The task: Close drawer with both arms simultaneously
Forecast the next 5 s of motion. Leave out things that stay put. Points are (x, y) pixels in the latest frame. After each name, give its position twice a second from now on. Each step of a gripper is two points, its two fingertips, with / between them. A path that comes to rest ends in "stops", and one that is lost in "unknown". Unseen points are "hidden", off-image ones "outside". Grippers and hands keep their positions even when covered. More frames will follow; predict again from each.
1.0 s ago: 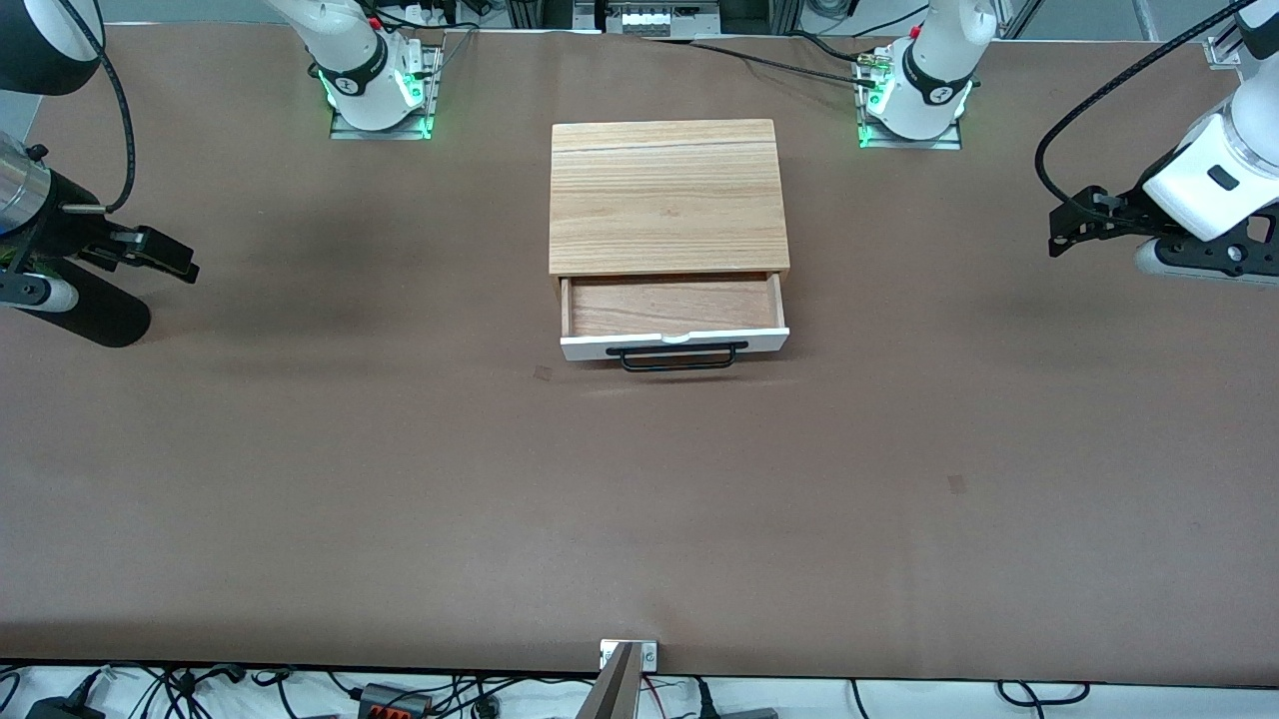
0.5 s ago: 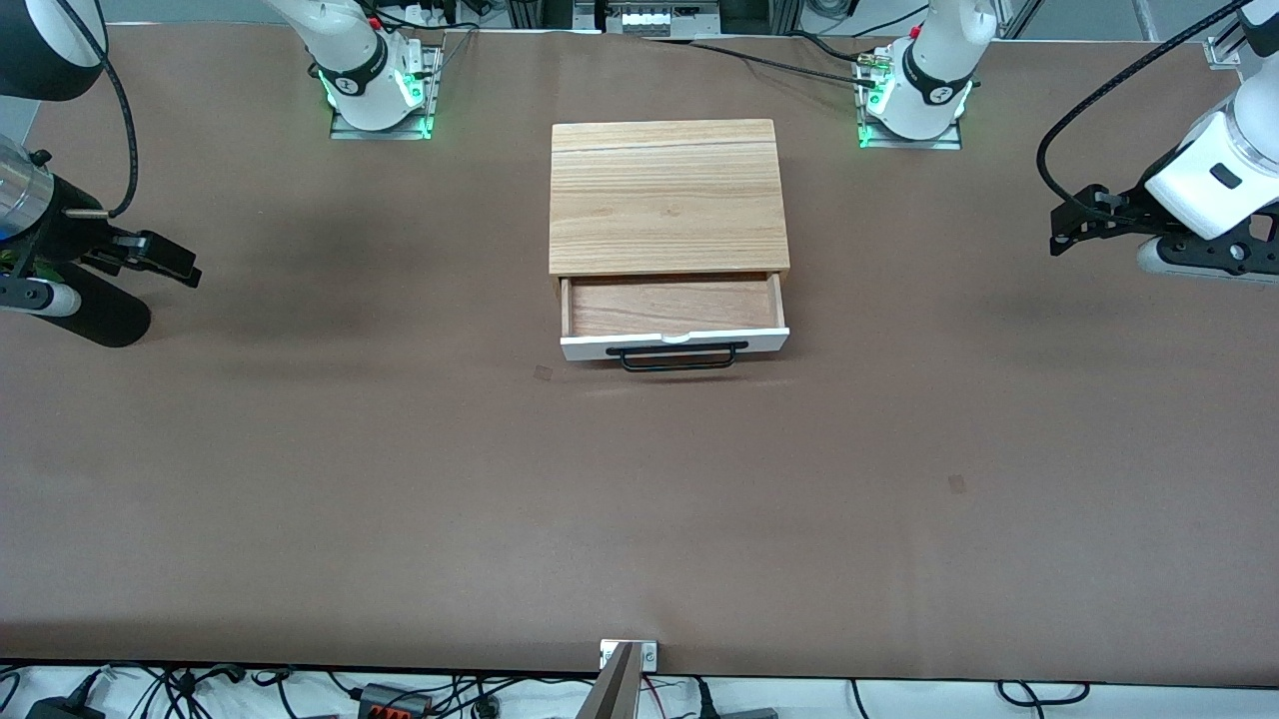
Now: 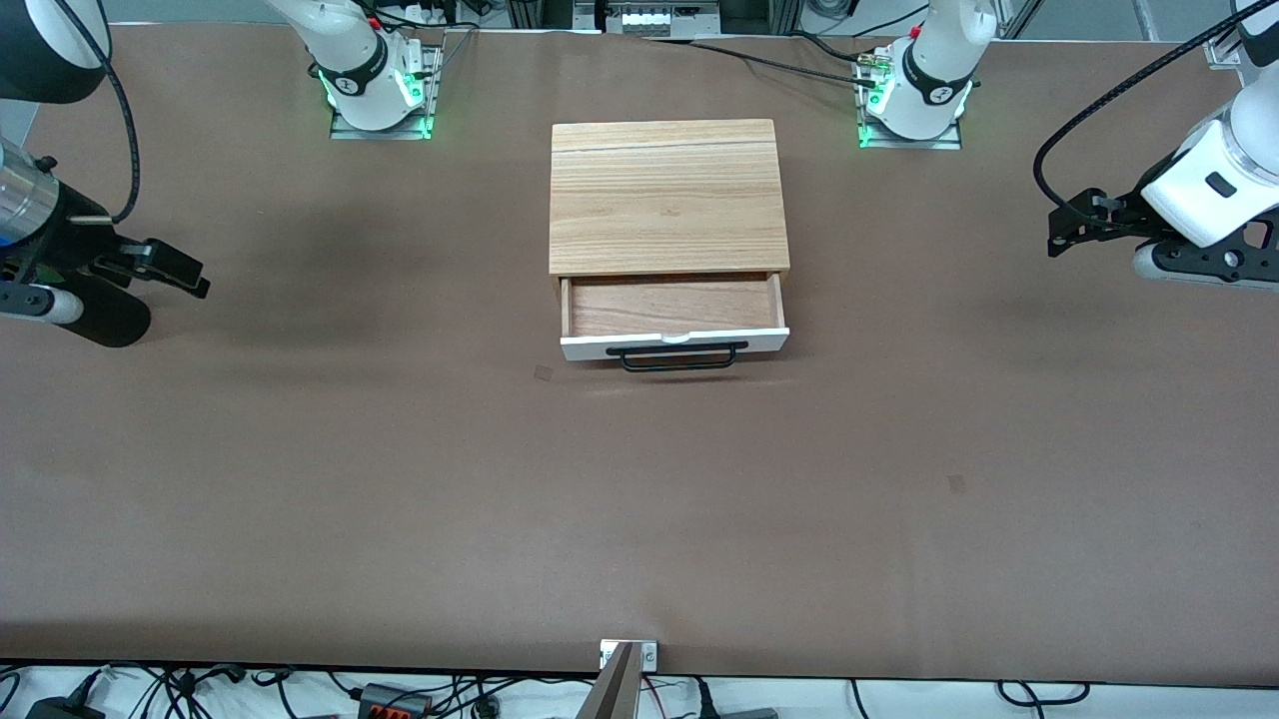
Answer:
white-fronted wooden drawer with black handle: (671, 292) (671, 292) (671, 292) (671, 292) (671, 292) (671, 292) (671, 290) (671, 283) (670, 266) (668, 242) (668, 234)
robot's left gripper: (1051, 250)/(1132, 258) (1028, 243)/(1104, 253) (961, 281)/(1023, 294) (863, 374)/(918, 388) (776, 408)/(823, 419) (735, 370)/(780, 382) (728, 346)/(772, 359) (728, 337)/(772, 349) (729, 320)/(772, 333) (729, 299)/(772, 313) (731, 284)/(773, 299)
robot's right gripper: (134, 283)/(204, 292) (207, 329)/(270, 336) (306, 363)/(367, 363) (408, 373)/(468, 371) (467, 362)/(524, 359) (511, 370)/(566, 368) (538, 342)/(590, 342) (549, 334)/(601, 331) (524, 338)/(576, 335) (529, 306)/(582, 301) (532, 295)/(585, 288)

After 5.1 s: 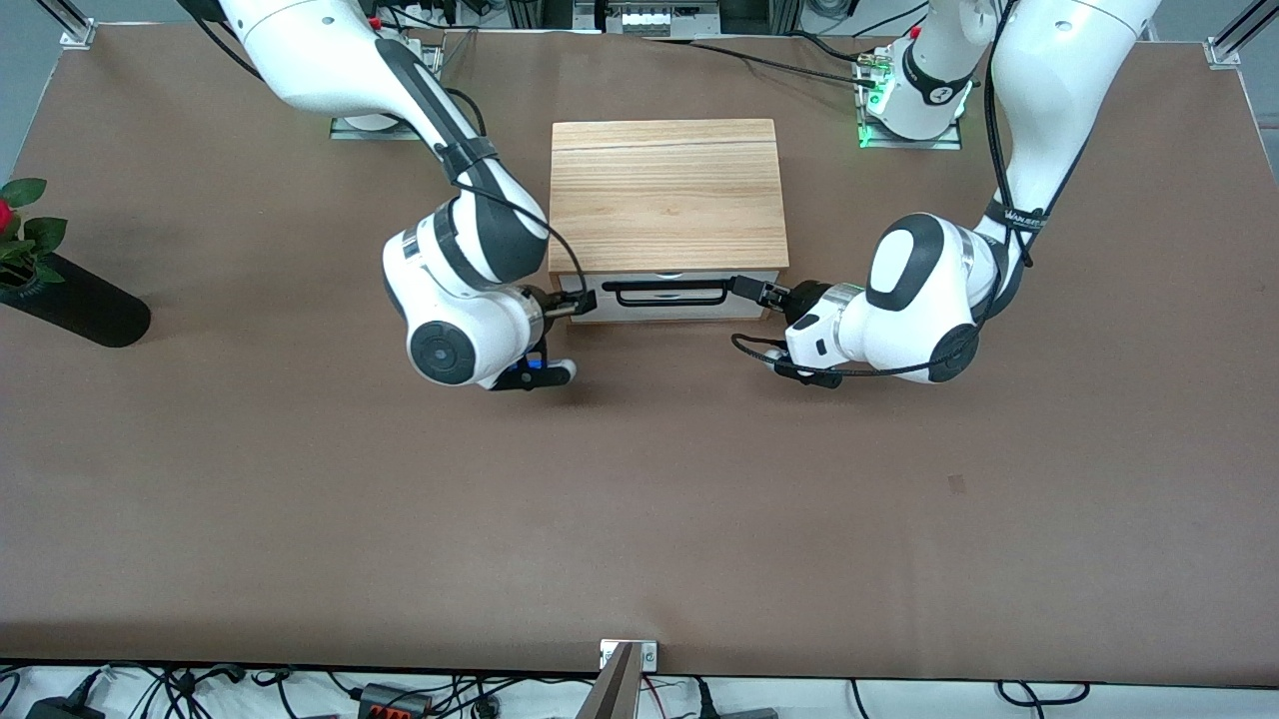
robot's left gripper: (731, 284)/(773, 298) (732, 279)/(774, 293) (847, 321)/(899, 342) (999, 334)/(1078, 352) (1075, 277)/(1163, 281) (1061, 266)/(1146, 269) (1059, 257)/(1143, 263) (1055, 256)/(1138, 263) stops
robot's right gripper: (529, 304)/(582, 298) (484, 353)/(539, 352) (437, 384)/(493, 388) (345, 406)/(408, 415) (199, 417)/(266, 439) (104, 409)/(168, 439) (109, 350)/(174, 376) (143, 319)/(211, 339) (152, 298)/(222, 317) (155, 287)/(226, 304) (157, 287)/(231, 296)

